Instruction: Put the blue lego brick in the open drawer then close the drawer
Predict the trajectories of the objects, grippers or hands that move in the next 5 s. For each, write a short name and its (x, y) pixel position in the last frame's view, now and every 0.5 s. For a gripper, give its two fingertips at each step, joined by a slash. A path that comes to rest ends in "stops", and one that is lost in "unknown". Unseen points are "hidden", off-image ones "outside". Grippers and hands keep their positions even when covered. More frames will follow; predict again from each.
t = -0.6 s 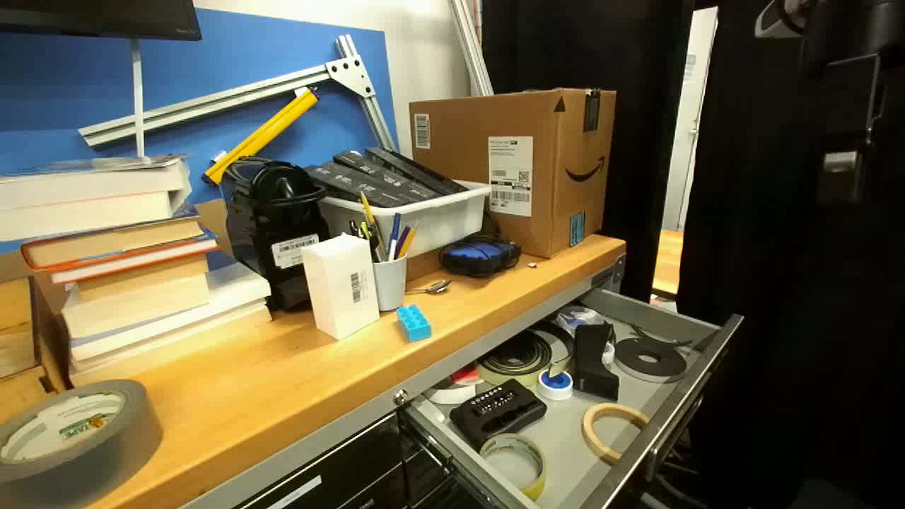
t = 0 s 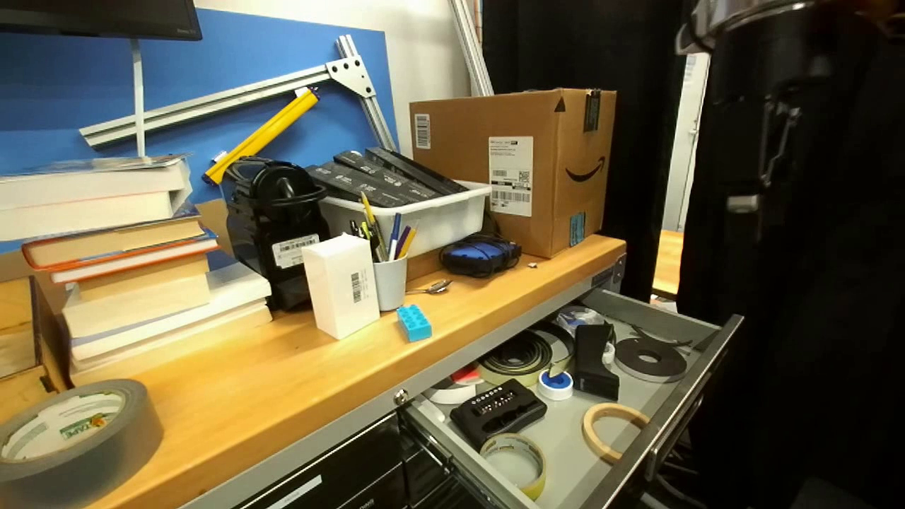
blue lego brick: (413, 322) (413, 322) (413, 322) (413, 322) (414, 320) (461, 330) (561, 358) (573, 418) (570, 429) (566, 427) (542, 411)
grey metal drawer with black front: (566, 399) (566, 399) (566, 399) (566, 399) (566, 399) (566, 399) (566, 399) (566, 399) (562, 397) (558, 396) (535, 385)
gripper: (766, 224)/(744, 240) (565, 285)/(520, 317) (479, 317)/(431, 343) (446, 324)/(396, 346) (424, 328)/(394, 339) (476, 318)/(455, 326) (587, 356)/(566, 367) (598, 408)/(567, 421) (677, 376)/(623, 396) (745, 415)/(698, 445) (702, 427)/(648, 449)

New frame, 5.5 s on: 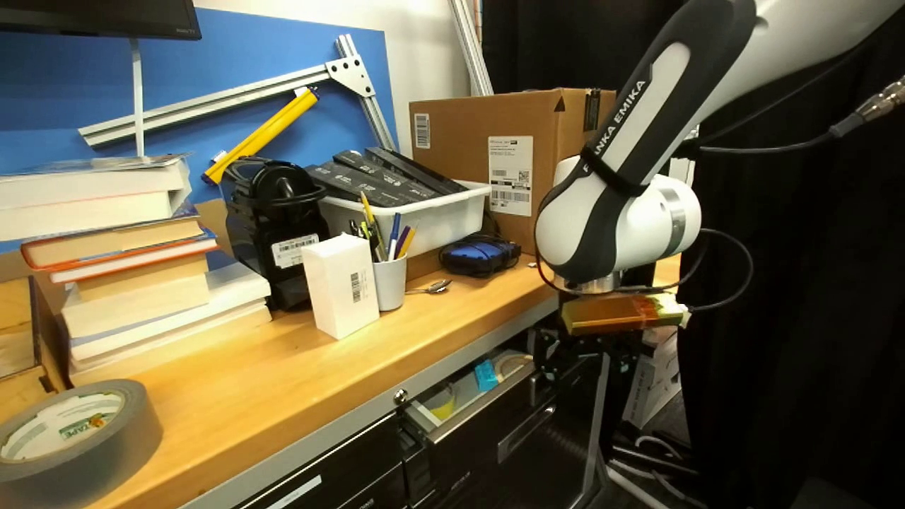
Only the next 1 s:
grey metal drawer with black front: (478, 361) (458, 351) (458, 351)
gripper: (615, 386)/(560, 394) (582, 365)/(530, 365) (601, 339)/(544, 350)

